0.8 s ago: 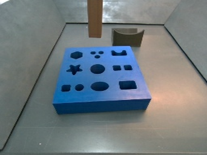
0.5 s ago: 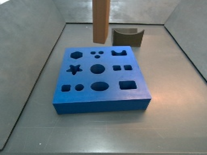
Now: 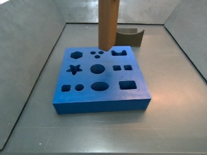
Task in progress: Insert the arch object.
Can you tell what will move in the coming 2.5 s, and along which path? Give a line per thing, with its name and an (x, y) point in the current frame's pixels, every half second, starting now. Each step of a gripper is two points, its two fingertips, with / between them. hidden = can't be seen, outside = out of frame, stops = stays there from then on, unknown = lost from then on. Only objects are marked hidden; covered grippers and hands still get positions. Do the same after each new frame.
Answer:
brown arch peg: (109, 19) (112, 21) (115, 24) (121, 29) (121, 33) (119, 39)
blue board with shaped holes: (101, 79) (101, 79) (101, 79) (101, 79) (101, 78) (96, 78)
robot gripper: outside outside (120, 13)/(114, 9) (124, 19)/(122, 14) (123, 24)/(122, 19) (120, 30)/(120, 25)

